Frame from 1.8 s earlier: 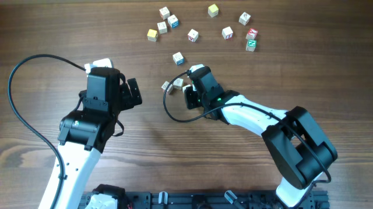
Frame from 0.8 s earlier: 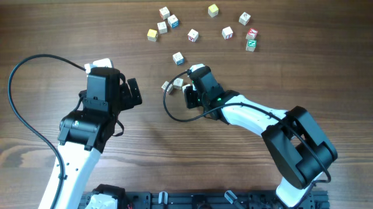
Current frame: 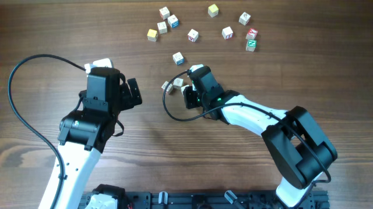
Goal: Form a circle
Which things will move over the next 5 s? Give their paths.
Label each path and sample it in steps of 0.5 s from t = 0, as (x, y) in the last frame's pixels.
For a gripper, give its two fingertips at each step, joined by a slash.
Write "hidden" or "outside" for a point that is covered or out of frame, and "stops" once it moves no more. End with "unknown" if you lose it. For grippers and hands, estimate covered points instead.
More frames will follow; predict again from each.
robot's right gripper: (185, 93)/(192, 92) (186, 93)/(192, 91) (186, 92)/(192, 91) (186, 93)/(192, 91) (182, 93)/(196, 91) (185, 89)/(205, 86) (195, 95)/(220, 96) (205, 73)/(229, 79) (214, 29)/(238, 31) (214, 31)/(237, 31) (218, 32)/(234, 32)

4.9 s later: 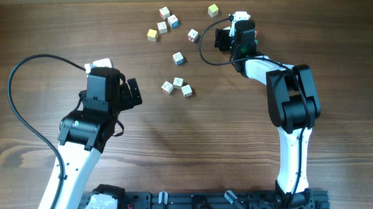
white block with red markings: (227, 33) hidden hidden (227, 33) (226, 28) (214, 44) hidden (175, 102) (181, 105) stops
robot's left gripper: (99, 92)/(132, 84) (99, 92)/(132, 84) (99, 92)/(132, 84) (99, 92)/(132, 84) (99, 92)/(132, 84) (99, 92)/(132, 84) (99, 91)/(132, 84) (59, 116)/(84, 93) stops
robot's right gripper: (217, 31)/(234, 31) (221, 33)/(233, 33) (219, 23)/(238, 21) (221, 32)/(231, 31) (227, 22)/(234, 21) (219, 36)/(227, 35) (185, 87)/(192, 86) (172, 104)/(179, 101) (180, 107)/(186, 106) (178, 108)/(187, 105) (173, 110)/(191, 104)

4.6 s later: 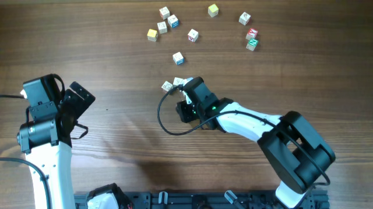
robot's right gripper: (178, 110)/(188, 105) (175, 112)/(192, 105) (178, 111)/(189, 107) (180, 110)/(188, 107) (180, 109)/(186, 105) (182, 106)/(190, 100) (175, 106)/(197, 94) (192, 101)/(198, 102) (205, 104)/(205, 104) stops

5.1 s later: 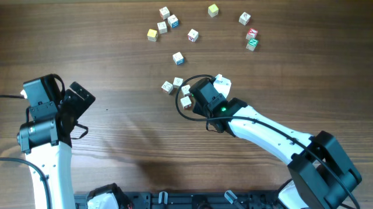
robot's right gripper: (205, 103)/(206, 103) (202, 100)/(207, 102) (202, 99)/(202, 99) (196, 98)/(197, 98) (195, 99)/(195, 99) (192, 97)/(192, 97) (191, 96)/(191, 96) (192, 98)/(192, 98) (190, 97)/(190, 97) (189, 97)/(190, 97) (192, 98)/(192, 98)

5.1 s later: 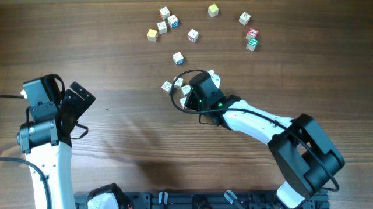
robot's right gripper: (192, 98)/(192, 98) (191, 97)/(191, 97) (191, 98)/(191, 98) (194, 99)/(194, 99) (197, 99)/(198, 99) (193, 97)/(193, 97) (191, 97)/(191, 98) (189, 96)/(189, 96) (200, 103)/(200, 104) (193, 110)/(193, 111) (190, 110)/(190, 110)

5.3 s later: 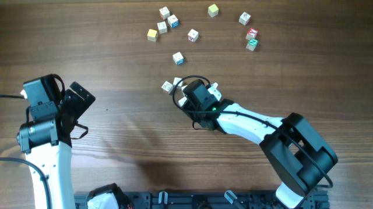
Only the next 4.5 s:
robot's right gripper: (189, 109)/(189, 109) (188, 108)/(188, 108) (188, 107)/(188, 107) (188, 110)/(188, 111) (185, 110)/(185, 110) (184, 109)/(185, 109) (185, 111)/(186, 111) (199, 112)/(199, 112) (202, 93)/(202, 93) (201, 89)/(201, 89)

